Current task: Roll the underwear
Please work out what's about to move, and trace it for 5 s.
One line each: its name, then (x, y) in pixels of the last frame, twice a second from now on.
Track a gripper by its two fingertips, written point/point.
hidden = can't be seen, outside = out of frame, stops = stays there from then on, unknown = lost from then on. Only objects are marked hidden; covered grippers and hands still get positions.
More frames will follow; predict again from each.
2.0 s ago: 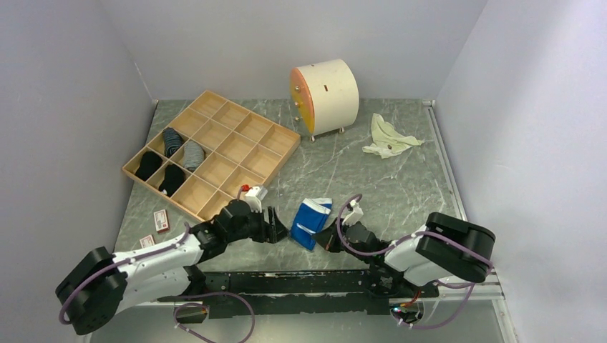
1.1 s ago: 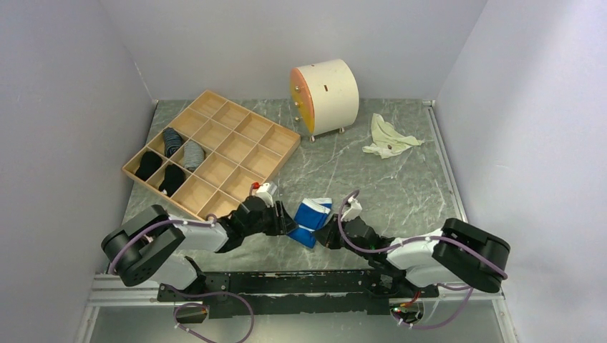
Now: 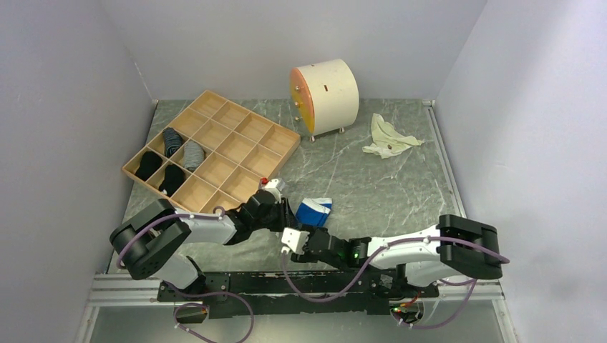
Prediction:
blue underwear with white waistband: (310, 219) (309, 219) (303, 222) (296, 224) (294, 225) (296, 225) stops
robot's left gripper: (292, 223)/(299, 223) (292, 223)/(299, 224) (274, 219)/(291, 217) (258, 222)/(277, 219) (263, 224)/(277, 222) (271, 226)/(282, 226) (279, 225)/(285, 225) (282, 222)/(287, 222) (279, 224)/(284, 223) (279, 224)/(284, 223) (270, 225)/(285, 223)
robot's right gripper: (299, 245)/(304, 229) (301, 237)/(302, 233) (291, 241)/(291, 240) (283, 241)/(284, 240) (285, 237)/(286, 237) (291, 235)/(292, 235) (290, 233)/(292, 234) (292, 225)/(301, 223) (290, 235)/(299, 222) (290, 236)/(295, 225) (294, 229)/(295, 228)

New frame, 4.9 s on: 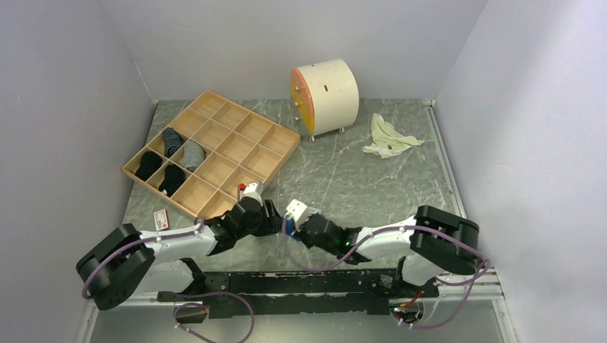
robot's left gripper: (272, 225)/(285, 223) (269, 224)/(288, 221) (279, 218)/(287, 215) (283, 219)/(283, 219) (284, 220)/(284, 220) (283, 220)/(284, 220) (266, 223)/(283, 218) (271, 227)/(286, 222) (282, 224)/(284, 223) stops
robot's right gripper: (294, 229)/(295, 228) (292, 229)/(292, 229) (295, 231)/(296, 230) (296, 228)/(305, 214) (291, 244)/(297, 223) (294, 234)/(295, 228) (288, 232)/(290, 230) (287, 236)/(289, 234) (285, 242)/(291, 235) (288, 238)/(299, 223) (287, 237)/(290, 232)

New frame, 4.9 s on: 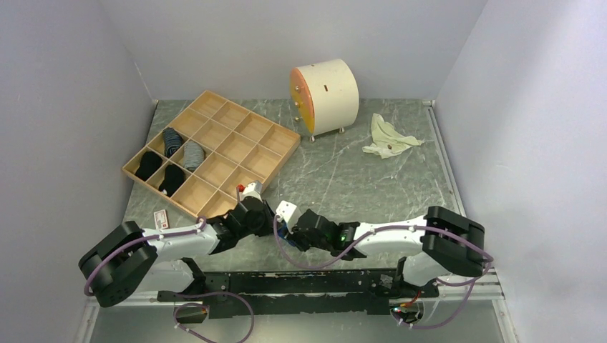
blue underwear with white waistband: (289, 230) (291, 230) (291, 229) (291, 227) (289, 222) (289, 221) (289, 220) (291, 219) stops
robot's left gripper: (281, 224)/(283, 223) (271, 223)/(284, 219) (267, 224)/(281, 220) (278, 231)/(288, 229) (279, 227)/(291, 224) (268, 224)/(285, 219) (274, 217)/(286, 211) (281, 212)/(289, 209) (282, 212)/(289, 209) (280, 213)/(291, 209) (283, 213)/(299, 207)
robot's right gripper: (287, 237)/(291, 231) (290, 232)/(291, 232) (291, 232)/(291, 232) (297, 229)/(297, 229) (295, 221)/(296, 220) (293, 218)/(294, 218) (293, 218)/(294, 218) (301, 216)/(310, 212) (295, 219)/(305, 211) (295, 219)/(296, 217) (302, 220)/(302, 219)

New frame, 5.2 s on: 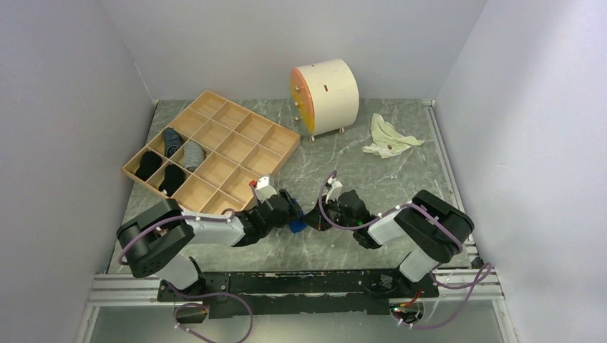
blue underwear with white waistband: (297, 218) (300, 215) (293, 208) (285, 199) (259, 177) (222, 159) (217, 165) (218, 170) stops
robot's left gripper: (286, 213)/(300, 208) (293, 213)/(307, 206) (303, 210)/(305, 209) (300, 208)/(304, 208) (260, 171)/(264, 171) (221, 154)/(226, 153) (218, 160)/(222, 159) (220, 171)/(224, 170) (215, 171)/(225, 168) (208, 164)/(230, 158) (229, 152)/(250, 152)
robot's right gripper: (302, 220)/(302, 219) (307, 220)/(307, 220) (309, 220)/(313, 219) (329, 201)/(344, 198) (325, 215)/(341, 209) (318, 215)/(332, 206) (319, 218)/(335, 208) (318, 216)/(334, 206) (321, 209)/(339, 200) (331, 183)/(355, 180) (378, 156)/(396, 164)

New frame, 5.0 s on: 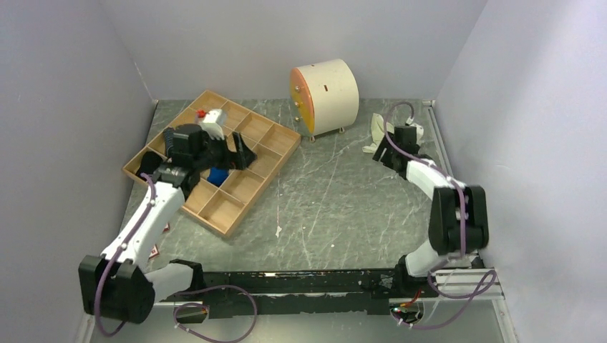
pale yellow underwear: (389, 139) (387, 141) (379, 151) (343, 193) (321, 220) (321, 220) (322, 218) (322, 212) (318, 201) (324, 191) (340, 171)
robot's left gripper: (234, 155)/(256, 156) (253, 190)/(271, 196) (251, 194)/(270, 200) (252, 200)/(270, 204) (266, 216)/(281, 221) (274, 239)/(289, 247) (272, 239)/(287, 246) (272, 238)/(288, 245) (264, 221)/(283, 227) (245, 202)/(266, 208) (258, 210)/(277, 219)
robot's right gripper: (377, 156)/(394, 164) (367, 142)/(381, 148) (367, 154)/(367, 154) (320, 211)/(326, 210) (323, 194)/(343, 192) (320, 208)/(341, 201) (330, 205)/(331, 205) (334, 187)/(334, 187) (321, 175)/(321, 175) (327, 190)/(327, 190) (321, 185)/(321, 185)

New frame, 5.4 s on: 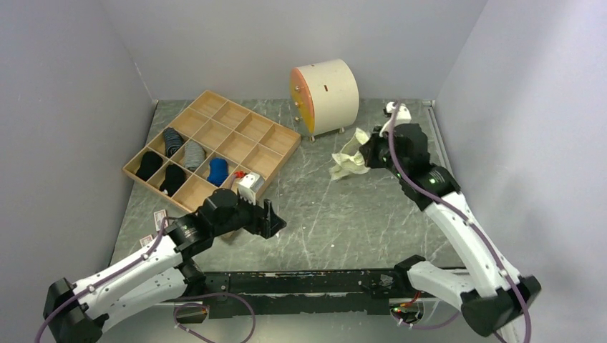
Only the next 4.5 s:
pale yellow underwear: (352, 156) (336, 186) (306, 227) (298, 238) (300, 235) (298, 232) (296, 231) (301, 231) (311, 228) (313, 223)
robot's left gripper: (268, 214)/(286, 223) (271, 216)/(289, 223) (259, 206)/(279, 212) (267, 210)/(284, 220) (287, 258)/(301, 277) (290, 265)/(304, 283) (296, 274)/(302, 283) (295, 267)/(295, 267) (280, 238)/(280, 238) (269, 201)/(269, 201)
robot's right gripper: (361, 148)/(361, 148) (335, 220)/(335, 220) (304, 209)/(306, 207) (305, 189)/(321, 186) (332, 231)/(345, 233) (330, 235)/(334, 235) (326, 233)/(329, 234) (325, 226)/(325, 226) (353, 202)/(353, 202) (351, 185)/(352, 186)

